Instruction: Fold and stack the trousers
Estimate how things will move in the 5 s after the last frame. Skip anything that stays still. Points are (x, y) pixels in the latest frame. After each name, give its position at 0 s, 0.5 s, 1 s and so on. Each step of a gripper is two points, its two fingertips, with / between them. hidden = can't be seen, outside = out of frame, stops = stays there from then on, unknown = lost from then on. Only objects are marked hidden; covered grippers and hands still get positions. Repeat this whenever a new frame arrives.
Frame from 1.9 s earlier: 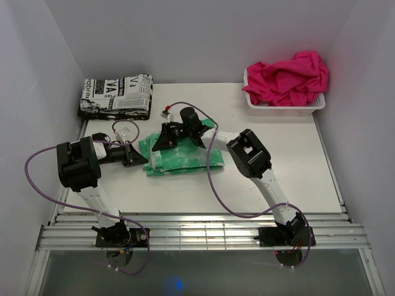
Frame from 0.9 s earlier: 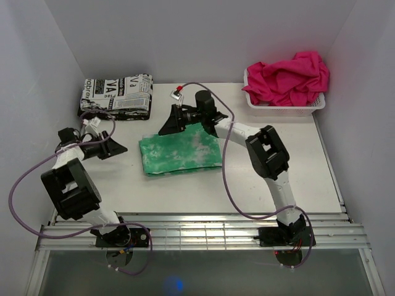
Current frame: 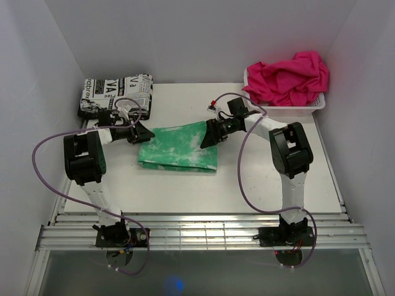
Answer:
green tie-dye trousers: (180, 148) (180, 148) (180, 147) (181, 147) (188, 144) (187, 144) (186, 145) (186, 146) (187, 145) (189, 133) (188, 95)
robot's left gripper: (150, 138)/(155, 135) (104, 118)/(114, 114) (103, 148)/(110, 140) (110, 155)/(117, 148) (129, 152)/(135, 144) (139, 151)/(143, 138) (151, 151)/(156, 138) (154, 149)/(157, 139) (157, 143)/(157, 140) (168, 125)/(170, 124) (168, 69)/(171, 69)
robot's right gripper: (200, 147)/(206, 144) (157, 153)/(161, 137) (149, 174)/(151, 158) (151, 159)/(151, 158) (157, 154)/(157, 153) (156, 153)/(156, 152) (152, 151)/(153, 150) (151, 150)/(152, 149) (152, 151)/(154, 147) (189, 122)/(199, 107) (218, 124)/(229, 113)

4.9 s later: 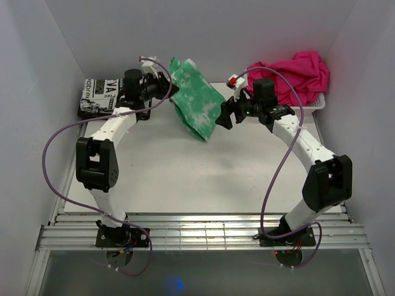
green tie-dye trousers: (195, 99) (165, 80) (159, 70) (141, 68) (126, 73) (123, 83) (121, 86) (118, 87) stops
robot's left gripper: (176, 88)/(178, 88) (160, 67)/(163, 68) (147, 56)/(150, 57) (125, 53)/(127, 53) (104, 61)/(106, 61) (96, 79)/(98, 79) (88, 87)/(91, 87) (69, 89)/(88, 88) (71, 67)/(78, 66) (88, 74)/(91, 73) (86, 86)/(96, 83)
robot's right gripper: (215, 122)/(226, 110) (218, 125)/(229, 114) (217, 126)/(228, 115) (217, 125)/(228, 114) (216, 126)/(227, 116) (216, 128)/(227, 118) (216, 129)/(226, 120) (216, 128)/(227, 118) (222, 125)/(234, 114) (223, 128)/(234, 118) (223, 132)/(234, 123)

